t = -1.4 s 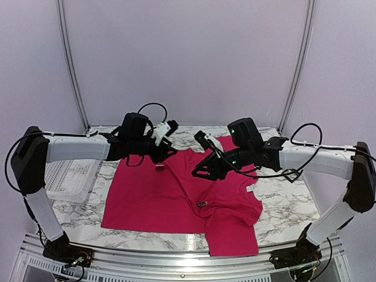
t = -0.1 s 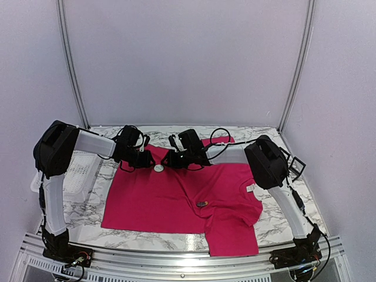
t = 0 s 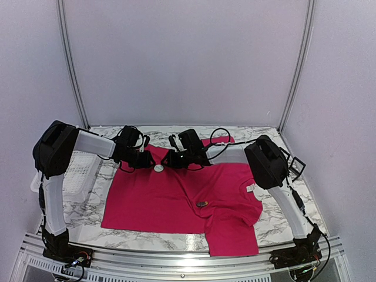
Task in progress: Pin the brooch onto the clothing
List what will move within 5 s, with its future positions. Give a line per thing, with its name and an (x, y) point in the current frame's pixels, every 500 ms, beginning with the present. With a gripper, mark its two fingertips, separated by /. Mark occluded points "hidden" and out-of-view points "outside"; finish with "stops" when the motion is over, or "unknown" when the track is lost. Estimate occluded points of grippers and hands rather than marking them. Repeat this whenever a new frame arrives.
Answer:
round gold brooch with silver back: (159, 168) (159, 168) (160, 168) (160, 164) (161, 156) (163, 148) (179, 148) (189, 154) (186, 154) (186, 143) (185, 132)
robot's left gripper: (151, 165)/(155, 164) (152, 164)/(156, 164) (154, 169)/(157, 169) (155, 168)/(157, 168) (155, 168)/(157, 168) (146, 139)/(154, 140) (161, 136)/(164, 151) (177, 153)/(178, 166) (181, 151)/(181, 157) (182, 155)/(182, 155) (181, 151)/(181, 151)
robot's right gripper: (162, 163)/(166, 164) (160, 152)/(164, 152) (163, 165)/(166, 166) (160, 164)/(164, 166) (162, 165)/(162, 165) (163, 141)/(163, 141) (182, 150)/(182, 150) (188, 154)/(188, 154) (185, 157)/(185, 157) (185, 157)/(185, 157) (187, 162)/(186, 149)

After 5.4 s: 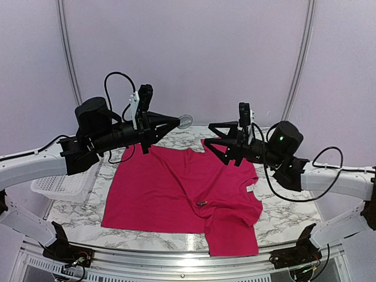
round gold brooch with silver back: (184, 122) (185, 104) (185, 98) (185, 96) (191, 105) (189, 136) (189, 138) (189, 137) (189, 135) (188, 134) (188, 132)
robot's left gripper: (179, 122)/(179, 122) (177, 99)/(177, 99) (177, 99)/(177, 99) (177, 99)/(179, 111) (174, 120)/(180, 144) (180, 136)/(182, 147) (181, 137)/(183, 147) (183, 141)/(183, 141) (184, 137)/(184, 137) stops
robot's right gripper: (204, 140)/(209, 127) (198, 105)/(197, 96) (189, 103)/(189, 101) (186, 106)/(186, 106) (197, 111)/(197, 111) (194, 139)/(194, 139) (193, 142)/(193, 142) (192, 147)/(192, 136) (197, 142)/(199, 128) (190, 136)/(191, 130) (188, 135)/(188, 131)

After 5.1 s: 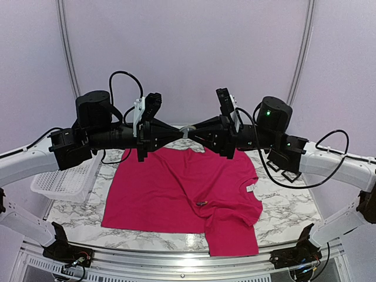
round gold brooch with silver back: (187, 132) (187, 130) (190, 134) (190, 135) (190, 135) (196, 137) (230, 151) (239, 156) (241, 149) (221, 169) (224, 182)
robot's left gripper: (183, 135)/(183, 135) (183, 134)/(183, 134) (184, 135)/(184, 135) (184, 136)/(184, 136) (185, 137)/(185, 137) (181, 129)/(186, 146) (136, 177)/(145, 178) (123, 190)/(132, 189) (120, 181)/(130, 182) (187, 181)/(192, 190) (194, 176)/(201, 183)
robot's right gripper: (188, 134)/(188, 131) (186, 132)/(186, 131) (194, 155)/(192, 137) (200, 142)/(201, 130) (195, 137)/(195, 134) (198, 132)/(198, 132) (233, 158)/(233, 158) (243, 164)/(243, 164) (241, 151)/(241, 151) (221, 166)/(221, 166) (226, 182)/(226, 182)

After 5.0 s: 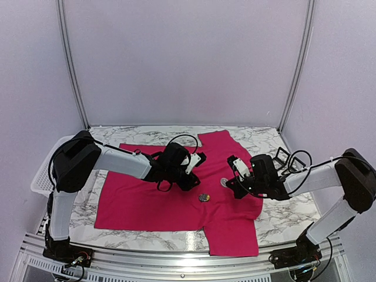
round gold brooch with silver back: (224, 183) (232, 177) (230, 179) (226, 186) (225, 192) (223, 193) (220, 194) (218, 196) stops
robot's left gripper: (192, 176)/(199, 183) (218, 188)/(221, 197) (217, 199)/(217, 200) (217, 198)/(217, 198) (217, 200)/(217, 200) (217, 199)/(217, 199) (216, 199)/(216, 199) (211, 191)/(213, 200) (210, 189)/(211, 196) (210, 194)/(210, 197) (210, 197)/(210, 197)
robot's right gripper: (227, 184)/(227, 184) (234, 178)/(234, 178) (234, 182)/(234, 182) (227, 187)/(227, 187) (227, 193)/(227, 193) (224, 197)/(224, 197) (221, 199)/(221, 199) (220, 200)/(220, 200) (219, 200)/(219, 200) (218, 199)/(218, 199) (218, 200)/(219, 196)

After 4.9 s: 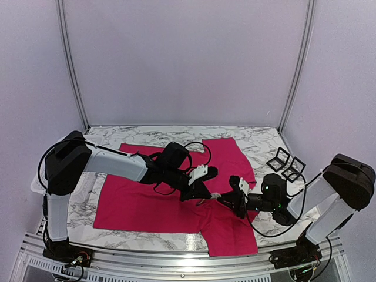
round gold brooch with silver back: (216, 196) (214, 197) (214, 197) (214, 197) (214, 197) (214, 196) (216, 195) (217, 194) (216, 196) (213, 201) (212, 205)
robot's left gripper: (210, 197)/(210, 197) (209, 199)/(209, 199) (209, 199)/(209, 199) (209, 199)/(209, 199) (209, 199)/(209, 199) (209, 198)/(209, 198) (210, 197)/(210, 197) (211, 196)/(211, 196) (209, 197)/(209, 197) (208, 198)/(202, 220) (155, 146)/(165, 157)
robot's right gripper: (217, 200)/(218, 198) (217, 207)/(219, 197) (212, 201)/(213, 196) (212, 202)/(213, 195) (212, 202)/(213, 197) (211, 198)/(212, 197) (214, 197)/(214, 196) (217, 197)/(217, 195) (220, 195)/(222, 190) (232, 174)/(239, 168) (243, 158)/(243, 158)

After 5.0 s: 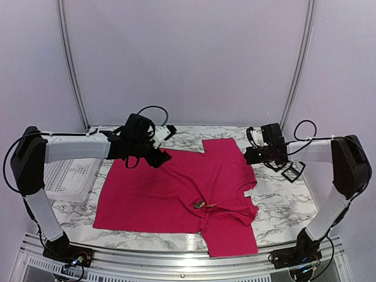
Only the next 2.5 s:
round gold brooch with silver back: (211, 206) (217, 199) (217, 188) (217, 188) (217, 190) (217, 191)
round blue brooch: (199, 204) (201, 197) (201, 186) stops
red T-shirt: (184, 193) (184, 188) (185, 180) stops
robot's left gripper: (161, 147)/(171, 159) (134, 157)/(147, 160) (133, 152)/(147, 154) (125, 175)/(141, 178) (112, 193)/(128, 193) (103, 187)/(120, 187)
robot's right gripper: (244, 157)/(244, 156) (242, 154)/(242, 154) (240, 144)/(240, 144) (219, 176)/(219, 176) (225, 234)/(225, 234) (235, 206)/(238, 205)

